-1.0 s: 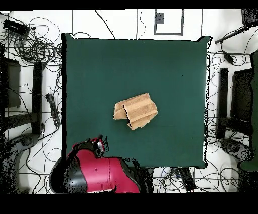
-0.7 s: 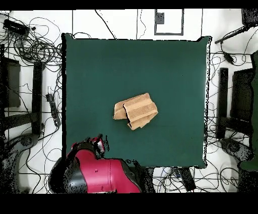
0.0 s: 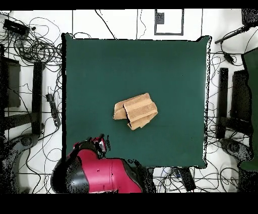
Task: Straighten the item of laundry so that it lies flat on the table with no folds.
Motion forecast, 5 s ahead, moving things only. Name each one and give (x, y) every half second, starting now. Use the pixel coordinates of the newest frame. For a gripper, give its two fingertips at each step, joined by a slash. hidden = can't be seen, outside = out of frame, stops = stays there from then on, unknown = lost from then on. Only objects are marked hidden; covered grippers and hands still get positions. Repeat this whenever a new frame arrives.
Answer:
gripper: (93, 138)/(102, 136) (95, 135)/(104, 133) (99, 134)/(107, 133) (102, 138)/(110, 137) (106, 137)/(114, 136) (109, 137)/(116, 136) (109, 137)/(116, 136) (112, 135)/(120, 134) (112, 135)/(119, 134) (113, 135)/(120, 133) (117, 131)/(124, 130)

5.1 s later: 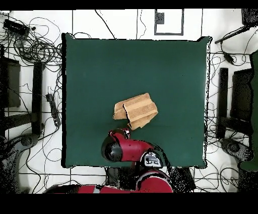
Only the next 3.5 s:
tan striped towel: (136, 110) (137, 109) (137, 107) (138, 105) (140, 104) (145, 103) stops
gripper: (118, 130)/(126, 129) (126, 115)/(133, 115) (126, 105)/(133, 104) (128, 94)/(135, 93) (138, 86)/(146, 85) (150, 91)/(157, 90) (152, 93)/(159, 91) (154, 94)/(161, 91)

